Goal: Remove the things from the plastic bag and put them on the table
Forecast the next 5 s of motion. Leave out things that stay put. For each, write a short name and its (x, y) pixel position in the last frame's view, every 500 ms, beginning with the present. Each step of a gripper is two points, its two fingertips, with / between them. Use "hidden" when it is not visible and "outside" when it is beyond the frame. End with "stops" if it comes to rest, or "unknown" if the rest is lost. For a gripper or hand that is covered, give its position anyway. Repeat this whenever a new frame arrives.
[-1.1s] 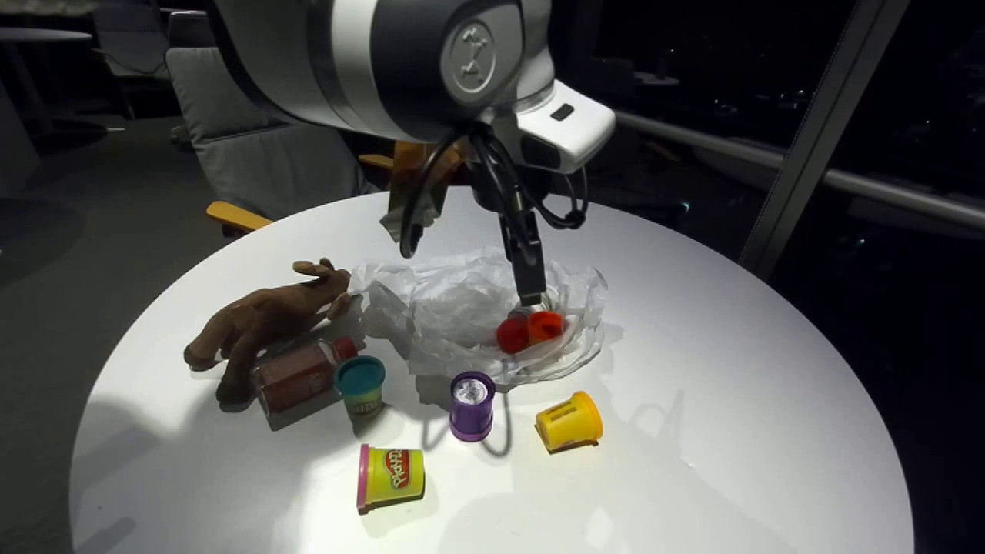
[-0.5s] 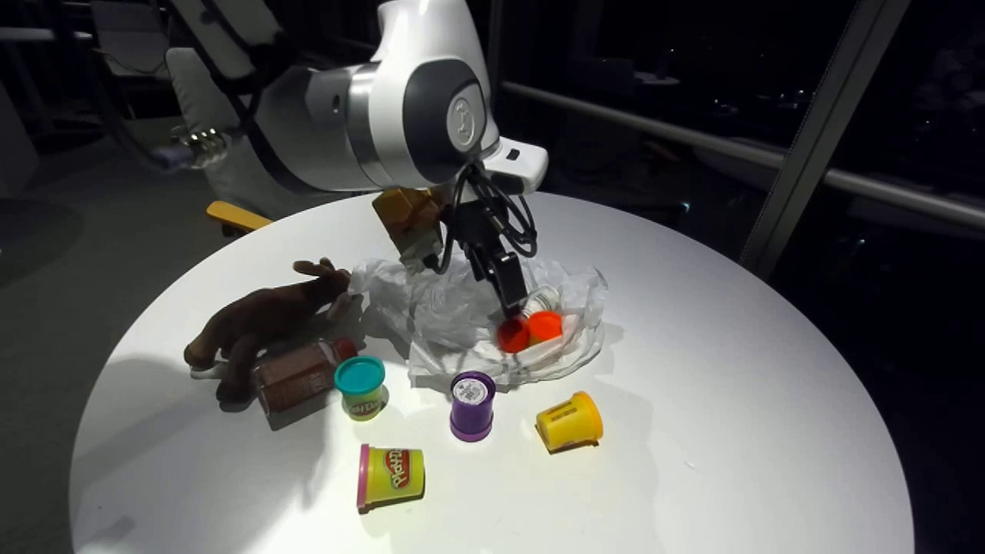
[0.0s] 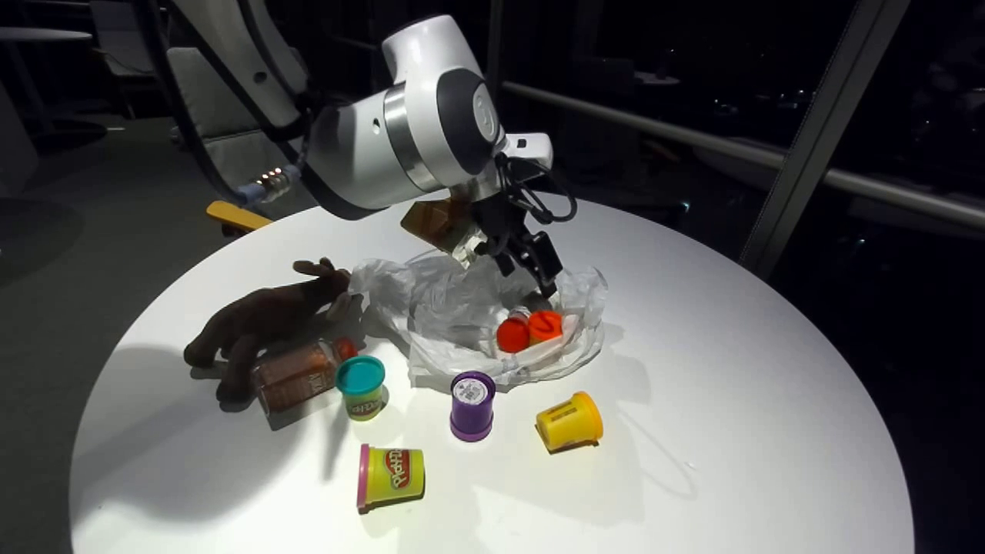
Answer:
white pill bottle: (537, 306) (537, 306) (536, 304) (518, 282) (482, 269) (457, 377) (470, 434) (489, 465) (498, 483) (501, 466) (502, 474)
purple Play-Doh tub: (473, 406) (473, 406) (473, 406) (473, 406) (473, 406) (484, 414) (506, 422) (519, 428) (520, 425) (521, 403) (522, 396)
gripper: (549, 294)/(510, 275) (561, 311)/(525, 298) (555, 319)/(530, 310) (537, 287)/(514, 277) (496, 277)/(478, 262) (454, 400)/(446, 368) (464, 462)/(462, 419) (488, 500)/(488, 452) (501, 511)/(500, 459) (513, 364)/(507, 306) (477, 311)/(484, 263)

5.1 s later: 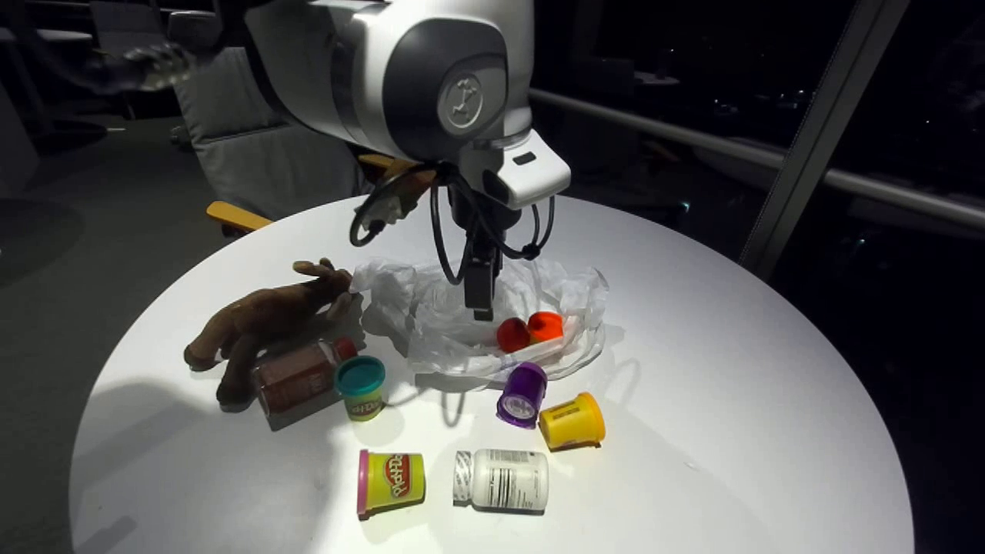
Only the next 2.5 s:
white pill bottle: (502, 480) (502, 460) (502, 475) (502, 474) (502, 471) (502, 463)
small red tub: (512, 334) (513, 334) (514, 336) (502, 319) (488, 314) (462, 387)
gripper: (485, 318)/(493, 270) (503, 347)/(513, 301) (511, 353)/(518, 323) (512, 332)/(517, 308) (484, 331)/(491, 301) (448, 417)/(466, 368)

